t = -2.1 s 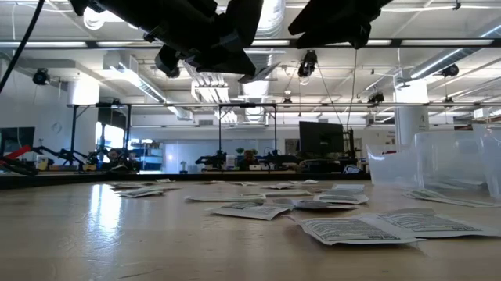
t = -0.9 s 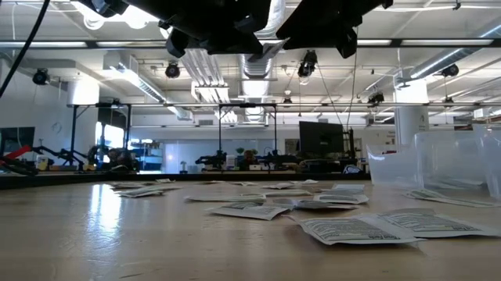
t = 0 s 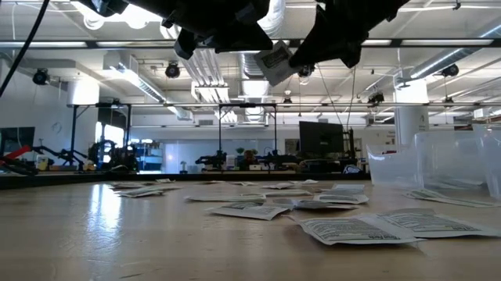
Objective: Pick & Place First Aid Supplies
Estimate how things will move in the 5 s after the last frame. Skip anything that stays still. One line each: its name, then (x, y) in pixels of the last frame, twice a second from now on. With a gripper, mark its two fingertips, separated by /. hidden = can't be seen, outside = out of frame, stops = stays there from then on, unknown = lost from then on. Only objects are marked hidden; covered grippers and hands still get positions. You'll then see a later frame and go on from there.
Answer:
small white wipe packet: (277, 63) (344, 183) (343, 185) (343, 185) (343, 185) (343, 185) (344, 184) (340, 169) (336, 150) (373, 134) (410, 118)
robot's left gripper: (269, 47)/(270, 47) (266, 53)/(274, 51) (265, 68)/(277, 65) (251, 57)/(261, 54) (227, 84)/(236, 84) stops
robot's right gripper: (293, 65)/(293, 65) (299, 73)/(299, 73) (337, 94)/(337, 94) (356, 118)/(351, 118) (353, 163)/(344, 155) (345, 172)/(340, 164) (352, 189)/(347, 182) (351, 182)/(351, 182) (349, 140)/(349, 140) (377, 89)/(377, 89) (418, 110)/(418, 110)

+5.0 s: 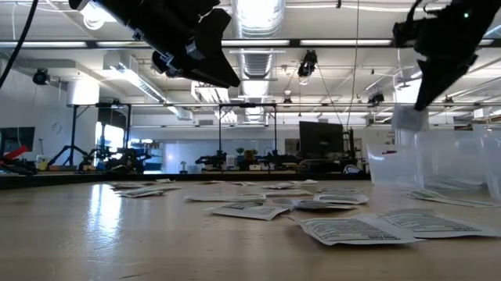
small white wipe packet: (410, 118) (433, 138) hidden hidden hidden hidden hidden hidden hidden hidden hidden
robot's left gripper: (229, 85)/(238, 84) (229, 86)/(238, 84) (229, 86)/(238, 84) (226, 90)/(235, 89) (215, 106)/(221, 105) (162, 143)/(171, 144) (143, 157)/(157, 157) (144, 179)/(156, 178) (139, 182)/(152, 182) (135, 190)/(147, 190) (145, 186)/(157, 184)
robot's right gripper: (418, 110)/(418, 110) (441, 136)/(441, 136) (443, 141)/(443, 141) (443, 140)/(444, 138) (418, 103)/(419, 104) (423, 106)/(423, 107) (422, 106)/(423, 107) (422, 106)/(422, 107) stops

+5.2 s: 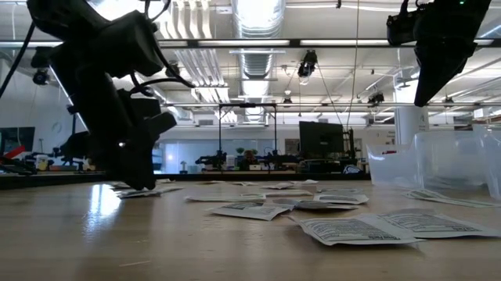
long white and green packet: (153, 190) (158, 183) (164, 175) (170, 167) (214, 120) (233, 98) (233, 96) (234, 93) (248, 89) (261, 86) (268, 85)
robot's left gripper: (140, 189)/(152, 188) (137, 195)/(147, 195) (143, 194)/(143, 194) (163, 167)/(163, 167) (203, 121)/(203, 121) (215, 107)/(215, 107) (215, 104)/(215, 104) (218, 99)/(218, 99) (221, 86)/(221, 86) (241, 94)/(241, 94) (267, 96)/(267, 96)
robot's right gripper: (418, 105)/(419, 106) (418, 104)/(418, 105) (418, 104)/(418, 105) (423, 102)/(423, 103) (409, 69)/(408, 73) (399, 67)/(397, 72) (389, 70)/(387, 76) (376, 58)/(371, 70) (359, 33)/(353, 54) (342, 31)/(341, 52) (316, 58)/(320, 72)

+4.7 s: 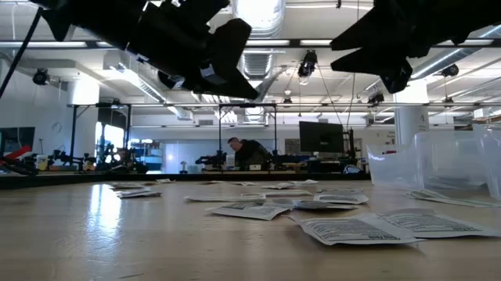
long white and green packet: (266, 84) (270, 85) (274, 85) (277, 86) (279, 83) (292, 107) (331, 78) (376, 66) (414, 84) (426, 98) (427, 112)
robot's left gripper: (254, 95)/(254, 95) (266, 97)/(266, 97) (265, 96)/(265, 96) (265, 96)/(265, 96) (265, 96)/(265, 96) (265, 104)/(269, 106) (258, 98)/(270, 100) (226, 90)/(235, 91) (203, 64)/(208, 61) (192, 87)/(197, 84) (198, 90)/(202, 86)
robot's right gripper: (331, 50)/(331, 67) (310, 62)/(317, 75) (296, 73)/(304, 85) (279, 80)/(284, 86) (280, 83)/(280, 83) (293, 104)/(293, 104) (331, 82)/(331, 82) (377, 64)/(377, 64) (415, 85)/(415, 85) (426, 98)/(426, 98) (426, 113)/(426, 113)

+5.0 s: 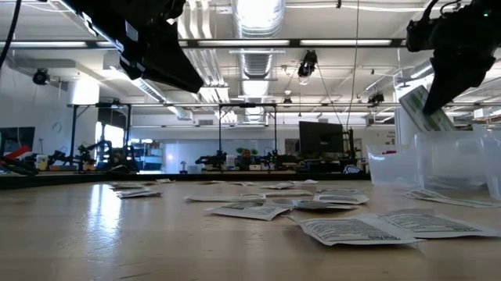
long white and green packet: (427, 113) (437, 82) (474, 56) hidden hidden hidden hidden hidden hidden hidden hidden
robot's left gripper: (198, 90)/(202, 86) (198, 89)/(202, 86) (198, 89)/(202, 85) (198, 89)/(202, 85) (198, 89)/(202, 85) (198, 90)/(202, 85) (196, 91)/(201, 88) (178, 105)/(183, 104) (166, 102)/(170, 102) (146, 107)/(153, 106) (124, 135)/(126, 140)
robot's right gripper: (426, 114)/(426, 114) (428, 83)/(428, 83) outside outside outside outside outside outside outside outside outside

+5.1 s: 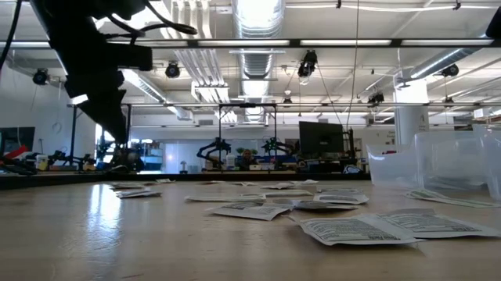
small white packet with dark label: (128, 186) (128, 186) (128, 186) (128, 186) (128, 186) (128, 186) (131, 184) (149, 179) (182, 148) (198, 192) (191, 193)
robot's left gripper: (124, 136)/(125, 141) (113, 149)/(107, 156) (114, 163)/(105, 175) (119, 175)/(117, 187) (117, 185)/(115, 196) (110, 195)/(108, 201) (114, 194)/(114, 194) (142, 172)/(142, 172) (174, 137)/(174, 137) (203, 102)/(203, 102) (195, 116)/(194, 115)

